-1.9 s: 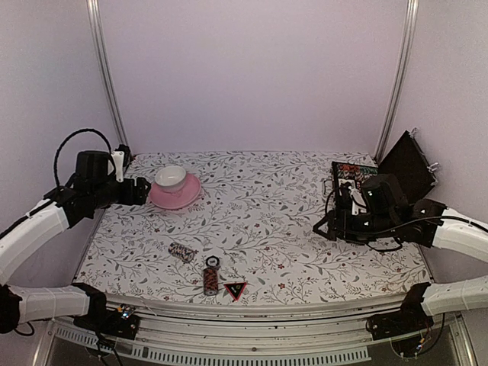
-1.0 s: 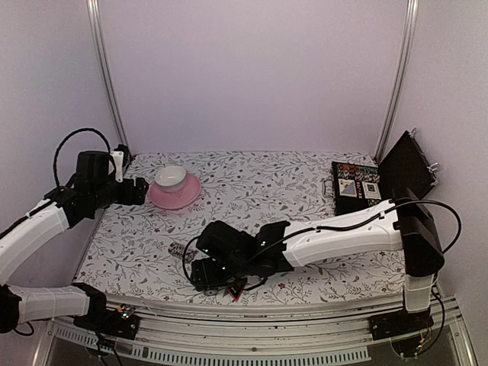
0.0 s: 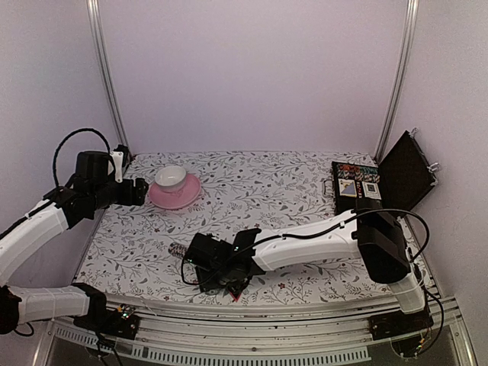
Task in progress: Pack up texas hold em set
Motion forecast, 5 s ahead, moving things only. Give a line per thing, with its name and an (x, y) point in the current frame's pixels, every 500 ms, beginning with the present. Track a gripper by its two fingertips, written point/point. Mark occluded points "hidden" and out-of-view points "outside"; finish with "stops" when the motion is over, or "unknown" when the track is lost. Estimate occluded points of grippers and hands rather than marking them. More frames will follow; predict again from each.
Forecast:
red and black poker chip stack: (210, 281) (211, 281) (218, 275) (272, 234) (263, 239) (261, 241) (260, 242) (258, 244) (254, 247) (247, 237) (251, 235)
robot's left gripper: (120, 184)/(148, 187) (120, 184)/(148, 187) (121, 184)/(148, 187) (147, 187)/(166, 187) (228, 225)/(236, 220) (241, 239)/(252, 232) (251, 246)/(259, 242) (253, 249)/(260, 245) (253, 249)/(259, 246) (234, 229)/(240, 233) (243, 230)/(252, 242)
robot's right gripper: (203, 280)/(224, 276) (205, 281)/(221, 278) (216, 278)/(229, 273) (263, 242)/(273, 233) (255, 248)/(261, 236) (252, 253)/(257, 240) (252, 253)/(257, 240) (252, 257)/(257, 244) (251, 258)/(258, 239) (262, 203)/(286, 192) (253, 216)/(274, 217)

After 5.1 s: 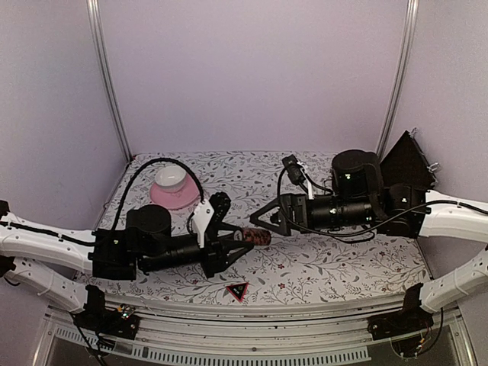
red and black poker chip stack: (254, 236) (254, 237) (255, 238) (257, 238) (274, 227) (311, 204) (348, 195) (353, 201) (355, 197) (361, 200) (366, 202)
robot's left gripper: (244, 231)/(252, 244) (244, 232)/(253, 245) (247, 234)/(256, 247) (248, 233)/(258, 247) (246, 228)/(262, 250) (225, 200)/(248, 227) (136, 162)/(160, 163) (119, 163)/(146, 167) stops
robot's right gripper: (250, 221)/(271, 221) (244, 231)/(267, 231) (238, 238)/(261, 236) (242, 237)/(262, 235) (245, 234)/(266, 232) (298, 202)/(319, 203) (342, 188)/(360, 192) (342, 196)/(359, 198) (343, 195)/(359, 196) (350, 196)/(367, 197) (352, 197)/(369, 197)

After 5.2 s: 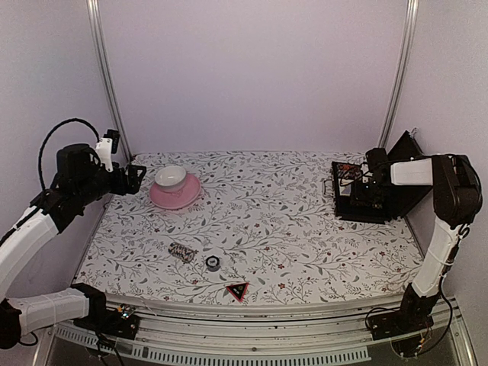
robot's left gripper: (119, 166)/(145, 170) (120, 167)/(146, 171) (120, 168)/(146, 171) (121, 168)/(147, 172) (121, 168)/(147, 172) (121, 168)/(147, 172) (121, 168)/(147, 172) (121, 168)/(147, 172) (121, 168)/(147, 172) (118, 169)/(145, 172) (113, 177)/(140, 178)
robot's right gripper: (353, 197)/(370, 197) (358, 197)/(375, 197) (359, 197)/(376, 197) (362, 189)/(383, 189) (362, 190)/(387, 190) (359, 193)/(384, 191) (357, 196)/(382, 193) (360, 198)/(384, 194) (359, 198)/(383, 195) (338, 153)/(365, 153) (229, 212)/(257, 199)

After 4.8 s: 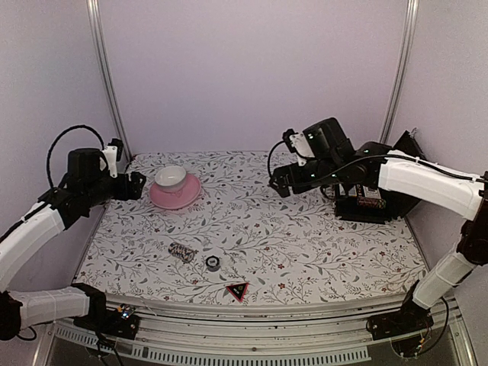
blue and peach poker chip stack: (181, 252) (181, 252) (181, 252) (181, 252) (182, 252) (187, 244) (211, 215) (223, 226) (231, 233) (232, 230) (235, 228)
robot's left gripper: (118, 177)/(145, 179) (111, 178)/(139, 178) (112, 178)/(139, 178) (112, 178)/(139, 178) (112, 177)/(139, 178) (113, 174)/(140, 175) (157, 183)/(171, 181) (207, 217)/(214, 211) (223, 232)/(227, 228) (225, 230)/(228, 227) (216, 207)/(220, 207)
robot's right gripper: (271, 183)/(300, 174) (183, 243)/(207, 227) (178, 255)/(194, 241) (178, 256)/(188, 246) (178, 255)/(186, 247) (180, 250)/(188, 242) (210, 221)/(218, 211) (223, 239)/(230, 227) (224, 238)/(231, 226) (225, 237)/(232, 224) (237, 222)/(259, 199)

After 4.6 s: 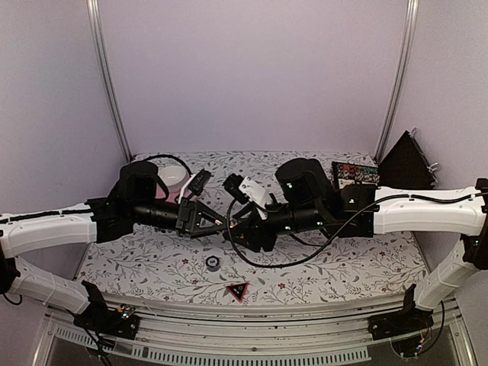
blue and peach poker chip stack: (232, 230) (236, 227) (240, 226) (243, 230) (243, 231) (245, 233) (245, 233) (275, 216) (311, 200) (351, 197) (351, 197)
robot's left gripper: (226, 228)/(228, 225) (219, 207)/(224, 211) (232, 221)/(239, 234) (233, 223)/(241, 237) (234, 225)/(242, 238) (235, 226)/(243, 240) (236, 225)/(244, 239) (235, 223)/(245, 239) (191, 176)/(214, 200) (115, 167)/(142, 171) (114, 173)/(141, 176)
robot's right gripper: (224, 236)/(234, 219) (243, 208)/(267, 194) (230, 212)/(254, 214) (229, 224)/(256, 227) (227, 224)/(249, 227) (225, 227)/(250, 230) (224, 229)/(249, 231) (227, 227)/(250, 230) (301, 193)/(323, 196) (345, 194)/(365, 194) (341, 193)/(360, 193)

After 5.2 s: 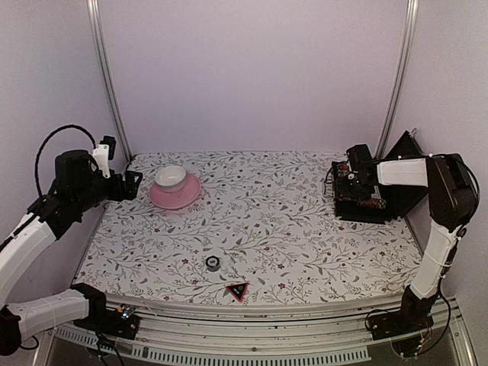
robot's left gripper: (114, 173)/(141, 176) (114, 173)/(141, 176) (115, 173)/(141, 176) (116, 173)/(142, 176) (117, 174)/(143, 177) (116, 174)/(143, 177) (132, 184)/(154, 186) (175, 238)/(197, 243) (192, 252)/(214, 258) (204, 259)/(226, 268) (205, 263)/(221, 270)
robot's right gripper: (340, 192)/(359, 193) (341, 191)/(360, 192) (341, 192)/(359, 193) (341, 192)/(359, 193) (340, 188)/(362, 190) (340, 180)/(361, 183) (347, 164)/(370, 169) (346, 194)/(367, 201) (341, 203)/(359, 211) stops

